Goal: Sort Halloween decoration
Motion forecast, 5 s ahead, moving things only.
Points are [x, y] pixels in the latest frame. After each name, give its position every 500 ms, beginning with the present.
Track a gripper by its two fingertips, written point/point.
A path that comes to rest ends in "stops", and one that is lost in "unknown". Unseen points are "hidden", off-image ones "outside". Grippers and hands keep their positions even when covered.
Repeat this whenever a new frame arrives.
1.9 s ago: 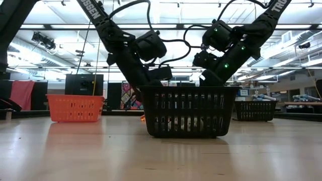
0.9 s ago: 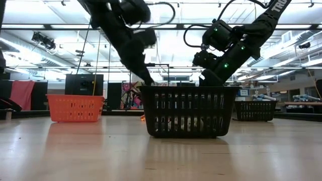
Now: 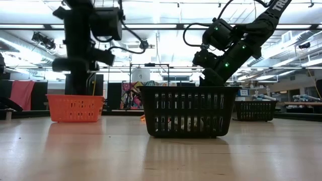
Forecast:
small orange pumpkin: [144, 118] [144, 118] [144, 118] [144, 118] [144, 118] [143, 118] [140, 117] stops
robot's left gripper: [85, 101]/[84, 101] [94, 94]/[91, 96] [128, 96]/[129, 98] [150, 102]/[154, 102] [155, 107]/[160, 107] [152, 119]/[156, 120] [153, 119]/[154, 119] [143, 90]/[144, 90] [96, 88]/[96, 88] [92, 93]/[92, 93] [84, 109]/[84, 111]

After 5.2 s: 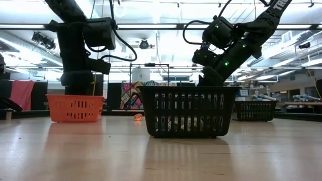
small orange pumpkin: [138, 117] [138, 117] [138, 117] [138, 117] [138, 117] [146, 113] [159, 106] hidden hidden hidden hidden
robot's left gripper: [84, 109]/[84, 111] [112, 86]/[114, 87] [139, 107]/[141, 110] [139, 115]/[142, 118] [140, 119]/[141, 120] [140, 114]/[141, 115] [162, 101]/[163, 102] [186, 87]/[188, 87] [216, 86]/[219, 86] [234, 78]/[237, 78] [248, 91]/[251, 90]
robot's right gripper: [189, 100]/[191, 99] [189, 100]/[191, 99] [190, 100]/[191, 100] [190, 101]/[191, 100] [191, 101]/[192, 100] [191, 102]/[192, 101] [198, 88]/[199, 87] [223, 75]/[225, 74] [232, 68]/[235, 68] [231, 62]/[235, 63] [230, 58]/[235, 58]

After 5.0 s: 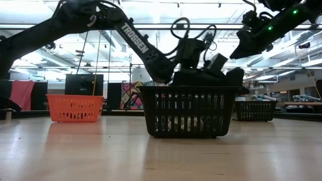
robot's left gripper: [248, 91]/[251, 90] [249, 98]/[254, 98] [248, 95]/[254, 95] [238, 71]/[244, 72] [204, 73]/[208, 74] [181, 68]/[184, 68] [165, 51]/[168, 50] [151, 39]/[154, 38] [141, 40]/[144, 39] [142, 41]/[145, 40] [142, 43]/[145, 42]
robot's right gripper: [230, 58]/[235, 58] [231, 59]/[236, 59] [231, 59]/[235, 59] [231, 59]/[235, 59] [229, 57]/[233, 58] [210, 67]/[213, 68] [185, 88]/[188, 89] [164, 99]/[168, 99] [156, 111]/[162, 110] [160, 118]/[164, 118] [163, 117]/[165, 117]

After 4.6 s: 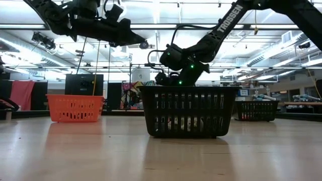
robot's left gripper: [142, 41]/[145, 40] [142, 43]/[145, 43] [142, 44]/[145, 43] [142, 44]/[145, 43] [142, 45]/[144, 44] [142, 50]/[144, 50] [142, 56]/[142, 53] [127, 54]/[127, 51] [126, 56]/[126, 52] [126, 55]/[126, 53] [128, 53]/[128, 50]
robot's right gripper: [160, 118]/[164, 118] [165, 115]/[168, 115] [183, 101]/[185, 100] [222, 93]/[224, 91] [242, 105]/[244, 102] [240, 100]/[242, 97] [197, 87]/[199, 86] [169, 107]/[171, 106] [170, 121]/[171, 119] [171, 119]/[171, 118] [191, 98]/[192, 97]

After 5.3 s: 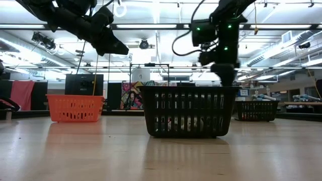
small black decoration: hidden hidden hidden hidden hidden hidden hidden [135, 78] [105, 78] [89, 86] hidden
robot's left gripper: [128, 53]/[128, 50] [128, 53]/[128, 50] [128, 52]/[129, 50] [129, 51]/[129, 49] [129, 52]/[129, 49] [129, 52]/[129, 49] [129, 52]/[129, 49] [125, 57]/[125, 55] [114, 53]/[113, 51] stops
robot's right gripper: [227, 93]/[228, 92] [248, 104]/[249, 101] [230, 94]/[232, 92] [202, 103]/[203, 102] [199, 121]/[201, 120] [205, 118]/[205, 118] [201, 93]/[201, 93] [145, 80]/[145, 81] [104, 76]/[105, 77] [91, 89]/[93, 90] [118, 85]/[122, 85]

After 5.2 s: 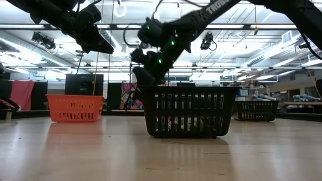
small orange pumpkin: hidden hidden hidden [139, 117] [137, 117] [137, 117] hidden hidden hidden hidden [254, 115]
robot's right gripper: [135, 99]/[139, 98] [147, 112]/[152, 112] [145, 114]/[148, 115] [143, 118]/[145, 117] [133, 112]/[137, 110] [136, 119]/[139, 117] [140, 114]/[142, 113] [177, 96]/[178, 95] [229, 93]/[229, 91] [251, 104]/[250, 100] [247, 96]/[246, 91]

